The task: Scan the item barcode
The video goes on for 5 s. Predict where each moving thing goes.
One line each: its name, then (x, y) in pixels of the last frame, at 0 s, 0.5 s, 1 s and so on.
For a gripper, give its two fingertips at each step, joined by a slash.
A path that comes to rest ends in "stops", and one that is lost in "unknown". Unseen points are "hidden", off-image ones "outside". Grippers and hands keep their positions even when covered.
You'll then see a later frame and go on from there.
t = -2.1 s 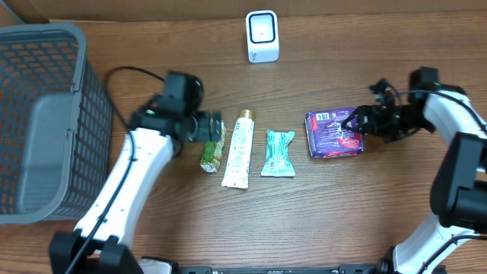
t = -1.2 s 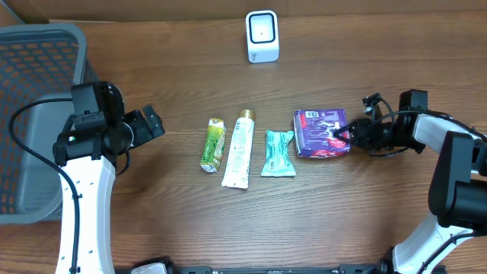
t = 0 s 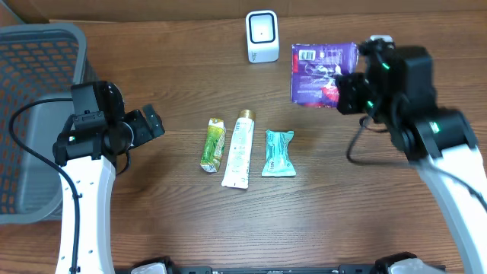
purple packet: (324, 75) (306, 24) (290, 14) (282, 15) (277, 16) (273, 17) (319, 55) (373, 97) (402, 123) (402, 127) (402, 127)
robot's right gripper: (339, 81)/(340, 81) (303, 10)/(303, 9) (295, 16)/(295, 15) (277, 12)/(277, 11) (277, 17)/(277, 17) (276, 21)/(276, 21) (381, 68)/(381, 68) (411, 121)/(411, 121) (405, 118)/(418, 151) (358, 116)/(381, 134) (285, 139)/(309, 143)

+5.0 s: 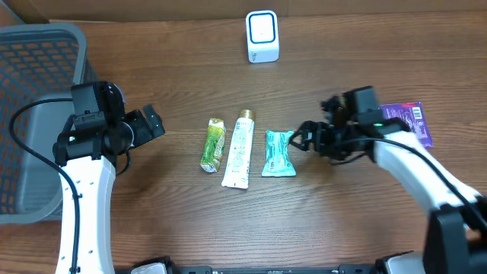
teal wipes packet: (279, 154) (279, 154) (279, 154) (278, 155) (280, 160) (295, 154) (307, 149) (305, 148) (301, 144) (301, 144) (295, 139)
robot's right gripper: (287, 140)/(311, 145) (278, 122)/(298, 123) (284, 126)/(300, 132) (283, 130)/(294, 135) (287, 136)/(287, 136) (331, 140)/(337, 145) (318, 166)/(320, 167) (312, 162)/(312, 162) (295, 146)/(300, 146) (308, 144)/(332, 158) (305, 139)/(318, 151)

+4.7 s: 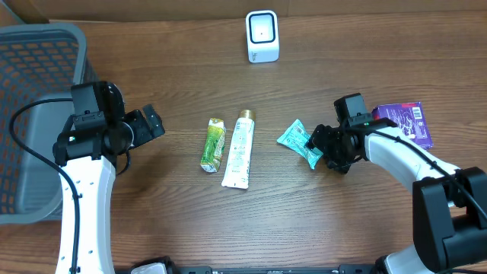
teal wipes packet: (301, 144) (292, 135) (289, 131) (292, 133) (290, 133) (294, 127) (299, 121) (304, 110) (312, 93) (320, 77) (296, 24)
robot's right gripper: (306, 146)/(327, 162) (307, 139)/(314, 145) (302, 135)/(302, 135) (306, 131)/(317, 135) (302, 138)/(309, 144) (301, 133)/(301, 134) (313, 116)/(313, 116) (322, 119)/(322, 119) (319, 122)/(319, 122) (333, 86)/(333, 86) (297, 14)/(297, 14)

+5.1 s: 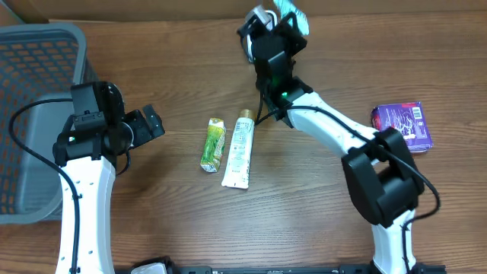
teal wipes packet: (291, 13) (284, 15) (277, 17) (273, 19) (262, 27) (275, 55) (336, 91) (387, 120) (409, 131) stops
robot's right gripper: (293, 20)/(293, 20) (286, 19)/(286, 19) (275, 23)/(275, 23) (279, 20)/(279, 20) (258, 31)/(258, 31) (285, 49)/(285, 49) (380, 96)/(380, 96) (416, 121)/(429, 142) (374, 80)/(404, 100) (266, 112)/(291, 113) (250, 137)/(267, 138)

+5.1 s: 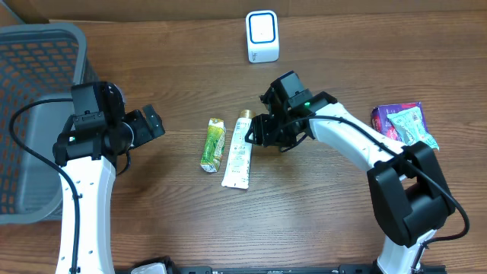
white tube with gold cap: (240, 150) (240, 150) (239, 149) (261, 132) (284, 97) (289, 63) (293, 26) (288, 14) (283, 19) (280, 19) (277, 19)
robot's right gripper: (248, 140)/(264, 141) (240, 151)/(255, 154) (241, 153)/(242, 154) (262, 128)/(262, 128) (284, 113)/(284, 113) (291, 85)/(291, 86) (294, 29)/(295, 28) (289, 14)/(289, 13) (292, 27)/(292, 26) (287, 35)/(287, 35) (281, 64)/(282, 63)

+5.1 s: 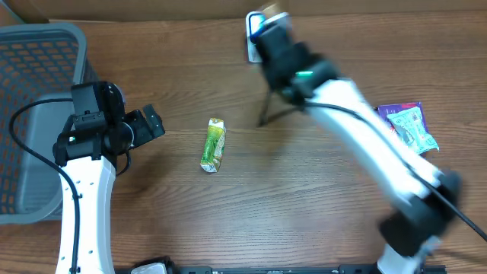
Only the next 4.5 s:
purple packet: (402, 127) (403, 133) (405, 139) (407, 144) stops
teal wipes packet: (412, 131) (414, 138) (416, 144) (418, 150) hidden hidden (425, 150) stops
white tube with gold cap: (276, 19) (319, 51) (363, 83) (397, 109) stops
green snack packet: (213, 145) (213, 145) (213, 145) (213, 145) (213, 145) (213, 145) (226, 142) (254, 132) hidden (262, 135)
robot's right gripper: (296, 59)/(297, 58) (394, 82)/(395, 83) (393, 100)/(393, 101) (387, 85)/(402, 116) (308, 68)/(333, 83) (213, 120)/(238, 122) (224, 153)/(246, 152) (252, 144)/(271, 135) (262, 137)/(270, 128) (270, 130)/(273, 128)

